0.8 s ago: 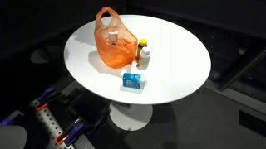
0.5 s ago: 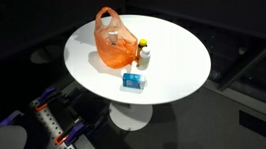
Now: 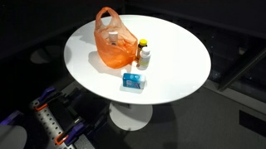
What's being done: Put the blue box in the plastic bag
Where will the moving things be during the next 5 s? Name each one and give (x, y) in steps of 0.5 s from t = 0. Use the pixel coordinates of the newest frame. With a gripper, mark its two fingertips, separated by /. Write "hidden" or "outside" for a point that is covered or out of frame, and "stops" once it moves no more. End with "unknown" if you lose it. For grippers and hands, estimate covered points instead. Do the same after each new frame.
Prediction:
blue box: (134, 81) (134, 81) (134, 81) (134, 81) (134, 81) (134, 81) (134, 81) (134, 81) (134, 80) (138, 66) (135, 45)
gripper: outside outside (109, 13)/(99, 3) (111, 23)/(104, 11) (116, 39)/(113, 26) (122, 62)/(123, 48) (129, 75)/(132, 61) (130, 81)/(135, 68) (129, 83)/(133, 73) (134, 71)/(136, 65) (135, 40)/(136, 34)

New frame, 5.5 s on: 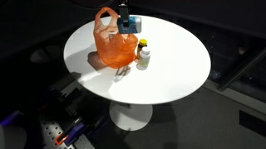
blue box: (130, 25) (127, 16) (123, 18) (119, 29) (117, 40) (122, 45) hidden hidden hidden hidden hidden
gripper: (126, 27)/(127, 22) (125, 16)/(125, 10) (120, 19)/(120, 14) (116, 31)/(117, 26) (114, 42)/(115, 37) (118, 47)/(118, 42) (124, 47)/(125, 42) (126, 48)/(126, 44) (125, 48)/(125, 39) (125, 43)/(124, 33) (130, 35)/(121, 25)

